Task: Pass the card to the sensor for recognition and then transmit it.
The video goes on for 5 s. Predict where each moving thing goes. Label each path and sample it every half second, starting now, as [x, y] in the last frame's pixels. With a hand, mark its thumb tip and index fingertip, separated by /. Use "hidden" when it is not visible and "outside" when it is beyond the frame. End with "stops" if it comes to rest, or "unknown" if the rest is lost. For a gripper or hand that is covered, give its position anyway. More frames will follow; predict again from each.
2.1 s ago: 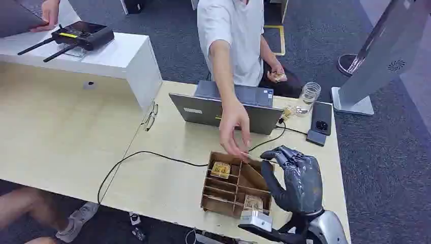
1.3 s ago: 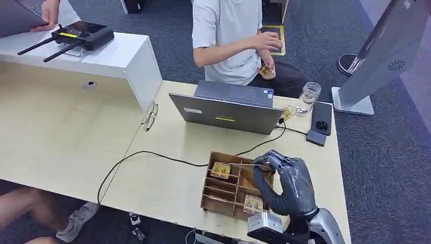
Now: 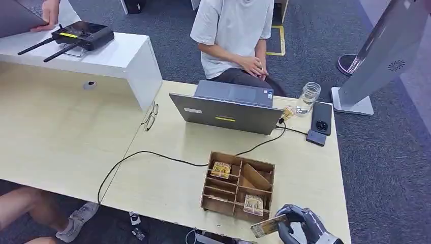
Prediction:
yellow-brown printed card: [269, 226] [283, 231] [292, 233] [297, 234] [299, 234] [298, 233] [296, 229] [302, 226] [309, 222] [307, 223] [306, 224]
dark gray robot hand: [281, 224]/[276, 216] [293, 229]/[291, 220] [301, 233]/[299, 223] [305, 235]/[303, 224] [306, 234]/[305, 224] [306, 232]/[304, 222] [305, 228]/[304, 218] [309, 224]/[309, 214] [314, 219]/[315, 211] [312, 220]/[314, 212] [311, 221]/[313, 212]
human hand on the left: [261, 66]/[263, 73] [265, 64]/[269, 70] [266, 65]/[271, 70] [265, 68]/[272, 73] [261, 66]/[269, 76] [261, 68]/[268, 78] [263, 70]/[267, 79] stops
human hand on the right: [265, 70]/[263, 78] [265, 65]/[268, 72] [266, 65]/[270, 72] [266, 69]/[268, 77] [263, 73]/[262, 83] stops

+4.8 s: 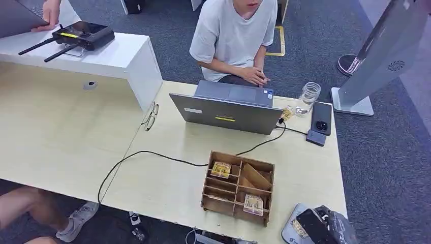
yellow-brown printed card: [306, 224] [306, 224] [306, 218] [308, 205] [306, 197] [300, 183] [294, 152] [283, 138] [275, 132] [257, 94] [248, 63]
dark gray robot hand: [311, 221]/[313, 212] [310, 221]/[313, 212] [312, 216]/[312, 207] [317, 204]/[317, 195] [317, 200]/[314, 190] [313, 185]/[307, 178] [306, 154]/[301, 146] [292, 140]/[290, 131] [278, 137]/[281, 124] [268, 148]/[282, 115] [272, 170]/[290, 113]
human hand on the left: [262, 73]/[267, 82] [262, 73]/[267, 82] [261, 71]/[265, 81] [259, 61]/[262, 73] [263, 72]/[265, 81] [259, 49]/[265, 58] [255, 84]/[247, 98] [267, 111]/[260, 128] [263, 125]/[265, 138] [247, 89]/[254, 103] [246, 51]/[251, 67]

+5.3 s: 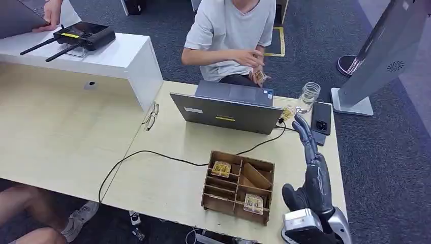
dark gray robot hand: [287, 187]/[294, 123] [291, 210]/[292, 141] [280, 220]/[289, 149] [258, 218]/[284, 153] [246, 214]/[276, 156] [235, 211]/[256, 156] [227, 211]/[238, 158] [222, 212]/[227, 162] [221, 214]/[225, 164] [220, 217]/[221, 170] [221, 220]/[220, 173]
human hand on the left: [261, 54]/[263, 65] [259, 68]/[263, 78] [259, 70]/[263, 80] [259, 70]/[262, 80] [258, 70]/[262, 80] [258, 65]/[262, 75] [258, 64]/[262, 74] [257, 67]/[260, 78] [259, 64]/[261, 74] [244, 80]/[238, 84] [247, 84]/[243, 90]

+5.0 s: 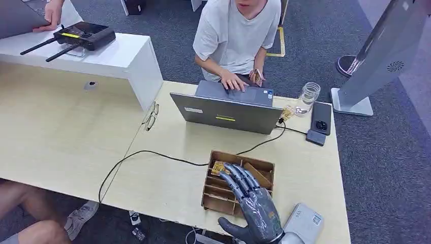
dark gray robot hand: [221, 220]/[220, 173] [223, 224]/[220, 177] [226, 225]/[222, 180] [231, 226]/[227, 182] [237, 227]/[234, 184] [240, 224]/[236, 187] [242, 220]/[239, 190] [245, 219]/[243, 192] [247, 218]/[246, 193] [250, 218]/[247, 197] [253, 218]/[251, 200]

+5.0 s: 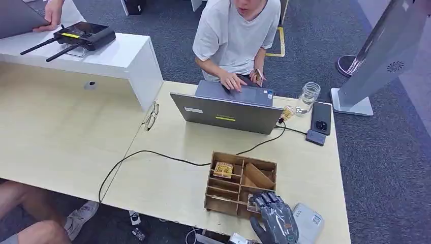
yellow-brown printed card: [257, 205] [259, 207] [260, 206] [255, 203] [256, 204] [264, 207] [272, 211] [280, 216] [285, 220] [288, 224] [292, 223]
dark gray robot hand: [253, 218]/[251, 200] [254, 214]/[253, 202] [254, 208]/[252, 200] [252, 204]/[251, 198] [259, 205]/[259, 198] [272, 207]/[273, 198] [280, 211]/[282, 201] [286, 215]/[288, 205] [290, 218]/[292, 209] [292, 222]/[296, 213] [295, 220]/[298, 212]
human hand on the left: [246, 84]/[240, 90] [254, 73]/[254, 80] [258, 69]/[261, 78] [258, 70]/[262, 80] [255, 73]/[255, 82] [249, 78]/[244, 85] [247, 81]/[240, 87] [247, 80]/[241, 87] [249, 73]/[247, 80] [256, 73]/[253, 80] [256, 74]/[254, 81]
bystander's hand: [47, 20]/[34, 30] [35, 15]/[22, 26] [13, 9]/[7, 19] [4, 5]/[4, 12] outside outside outside outside outside outside outside

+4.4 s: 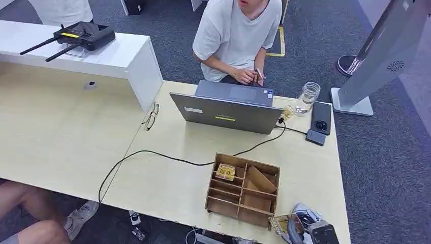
yellow-brown printed card: [287, 224] [291, 223] [295, 221] [298, 221] [301, 221] [302, 222] [302, 222] [303, 223] [304, 223] [304, 221] [306, 210]
dark gray robot hand: [291, 222]/[295, 213] [295, 221]/[298, 212] [298, 219]/[300, 212] [301, 219]/[304, 212] [303, 219]/[306, 212] [304, 219]/[307, 212] [304, 219]/[307, 212] [305, 219]/[308, 212] [305, 219]/[308, 212] [306, 217]/[309, 209] [307, 207]/[311, 200]

